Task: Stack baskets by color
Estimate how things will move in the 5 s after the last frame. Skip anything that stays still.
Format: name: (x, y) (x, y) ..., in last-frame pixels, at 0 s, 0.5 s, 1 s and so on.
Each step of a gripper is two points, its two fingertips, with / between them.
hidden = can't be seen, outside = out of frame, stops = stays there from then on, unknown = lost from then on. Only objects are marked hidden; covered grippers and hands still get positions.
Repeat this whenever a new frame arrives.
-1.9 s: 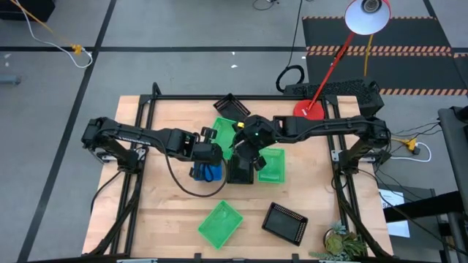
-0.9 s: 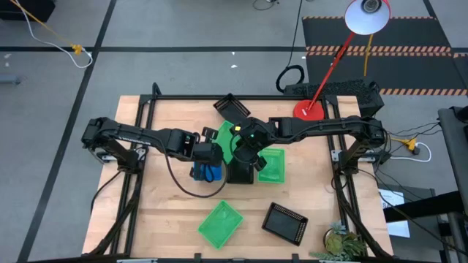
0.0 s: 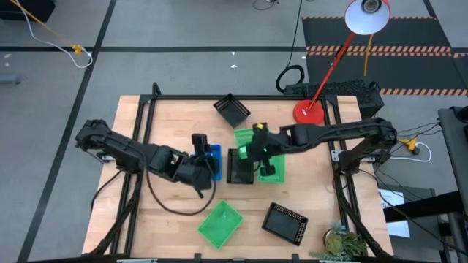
green plastic basket: (249, 145) (271, 156) (276, 152) (276, 155) (274, 166) (273, 177) (273, 184) (272, 187) (271, 178) (269, 160) (264, 148)
robot's left gripper: (219, 148)/(220, 160) (218, 156)/(219, 168) (219, 156)/(220, 168) (229, 163)/(229, 176) (251, 178)/(248, 189) (260, 180)/(255, 187) (263, 184)/(258, 188) (259, 185)/(258, 186) (258, 175)/(258, 175) (254, 157)/(254, 158) (250, 148)/(250, 149)
robot's right gripper: (249, 153)/(249, 153) (266, 169)/(266, 169) (281, 169)/(281, 169) (286, 168)/(286, 168) (284, 179)/(284, 179) (290, 193)/(290, 193) (287, 195)/(287, 195) (281, 194)/(279, 193) (282, 187)/(275, 173) (285, 167)/(282, 151) (267, 168)/(267, 153)

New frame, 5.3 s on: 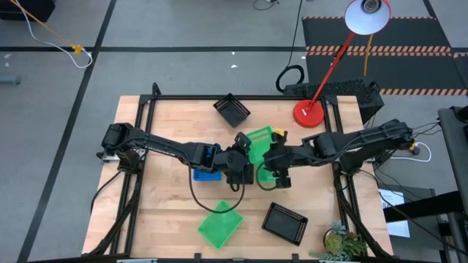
green plastic basket: (261, 147) (263, 150) (268, 151) (272, 158) (274, 161) (275, 159) (273, 161) stops
robot's left gripper: (249, 149)/(249, 149) (250, 152)/(250, 153) (254, 149)/(251, 155) (229, 142)/(231, 153) (221, 158)/(224, 167) (219, 166)/(222, 177) (213, 162)/(216, 172) (216, 157)/(219, 168) stops
robot's right gripper: (263, 168)/(263, 157) (265, 163)/(265, 163) (269, 166)/(269, 166) (272, 176)/(272, 175) (274, 180)/(274, 179) (273, 177)/(273, 177) stops

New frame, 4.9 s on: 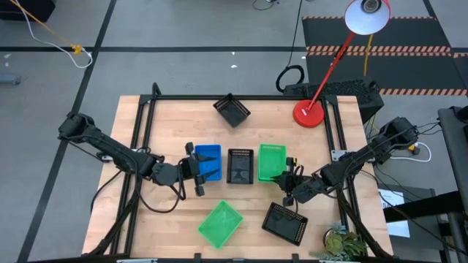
robot's left gripper: (217, 159)/(220, 169) (217, 159)/(220, 169) (217, 159)/(220, 169) (217, 159)/(220, 169) (217, 159)/(220, 169) (217, 159)/(220, 169) (217, 154)/(220, 164) (217, 144)/(221, 155) (216, 149)/(219, 160) (214, 157)/(217, 167) (213, 157)/(216, 168)
robot's right gripper: (270, 178)/(270, 178) (271, 178)/(271, 177) (270, 180)/(271, 179) (271, 183)/(272, 174) (277, 175)/(277, 165) (276, 160)/(276, 158) (274, 148)/(274, 148) (274, 148)/(274, 148) (274, 142)/(274, 142) (257, 132)/(257, 132) (244, 108)/(244, 108)

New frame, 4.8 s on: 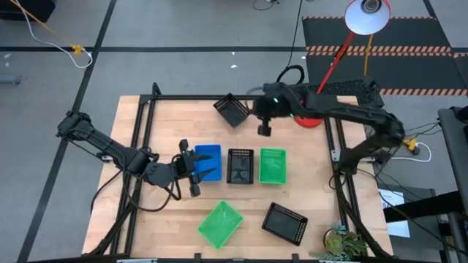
robot's right gripper: (249, 113)/(249, 113) (239, 107)/(239, 107) (238, 108)/(238, 108) (244, 113)/(243, 110) (244, 120)/(243, 116) (244, 120)/(244, 119) (243, 123)/(243, 123) (242, 124)/(242, 124) (239, 123)/(239, 120) stops

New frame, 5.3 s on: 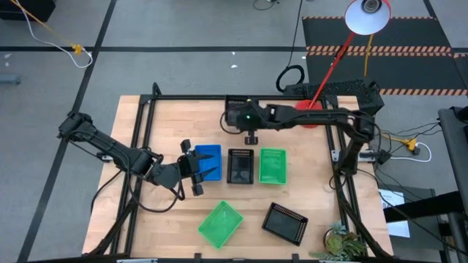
black plastic basket: (238, 111) (243, 118) (242, 133) (241, 148) (241, 163) (239, 166) (239, 167) (241, 164) stops
robot's right gripper: (240, 122)/(240, 122) (246, 133)/(246, 133) (246, 150)/(246, 149) (247, 171)/(247, 171) (246, 180)/(246, 180) (241, 182)/(241, 182) (241, 185)/(241, 184) (243, 180)/(243, 180) (245, 176)/(245, 176) stops

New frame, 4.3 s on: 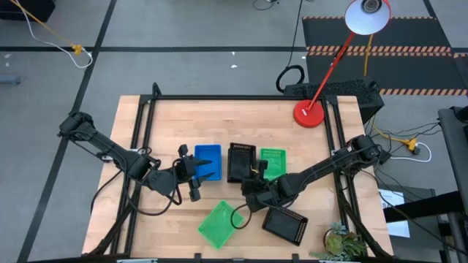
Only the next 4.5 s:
green plastic basket: (220, 224) (220, 224) (220, 224) (220, 224) (220, 224) (220, 224) (220, 224) (220, 223) (221, 215) (232, 195)
robot's left gripper: (212, 162)/(215, 173) (212, 162)/(215, 173) (212, 162)/(215, 173) (216, 166)/(219, 176) (220, 196)/(219, 208) (212, 231)/(208, 242) (205, 230)/(201, 240) (204, 230)/(202, 235) (205, 230)/(204, 231) (218, 219)/(218, 219)
robot's right gripper: (245, 176)/(245, 176) (245, 175)/(246, 174) (242, 178)/(243, 173) (246, 188)/(247, 182) (263, 211)/(263, 204) (268, 207)/(267, 201) (270, 207)/(270, 201) (268, 209)/(268, 202) (265, 212)/(264, 205) (258, 204)/(258, 196)

